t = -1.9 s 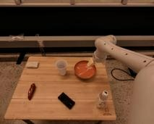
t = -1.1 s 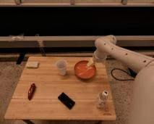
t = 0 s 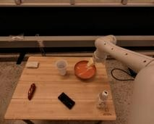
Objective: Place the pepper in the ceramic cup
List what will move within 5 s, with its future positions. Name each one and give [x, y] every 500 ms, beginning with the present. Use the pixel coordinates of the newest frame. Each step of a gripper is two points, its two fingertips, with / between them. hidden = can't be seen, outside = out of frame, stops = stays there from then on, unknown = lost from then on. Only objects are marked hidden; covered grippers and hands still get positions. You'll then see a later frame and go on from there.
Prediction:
robot's right gripper: [88, 66]/[102, 64] [87, 67]/[100, 63] [75, 73]/[89, 66] [57, 79]/[72, 70] [42, 85]/[59, 76] [32, 90]/[49, 80] [24, 95]/[41, 84] [23, 96]/[40, 85] [23, 97]/[40, 86] [24, 96]/[41, 87] [22, 94]/[38, 85]

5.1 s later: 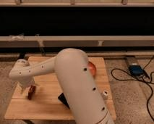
dark red pepper: [32, 91] [32, 91] [32, 92] [33, 91] [32, 91] [33, 88] [38, 79] [43, 75] [45, 74] [50, 67] [54, 65]
robot's right gripper: [21, 94]/[38, 85] [21, 94]/[37, 85] [24, 94]/[37, 87] [30, 91]/[33, 90] [31, 90]/[32, 90] [31, 85]/[32, 84] [35, 74]/[36, 74] [40, 69]/[41, 69] [42, 68]/[42, 68] [48, 61]/[49, 61] [51, 59]/[52, 59]

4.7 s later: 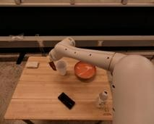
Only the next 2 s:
dark red pepper: [52, 65] [55, 64] [58, 64] [60, 65] [61, 66]
robot's right gripper: [49, 60]/[50, 60] [53, 58]/[54, 58] [54, 58]/[56, 57] [51, 60]/[61, 55] [50, 60]/[63, 54]

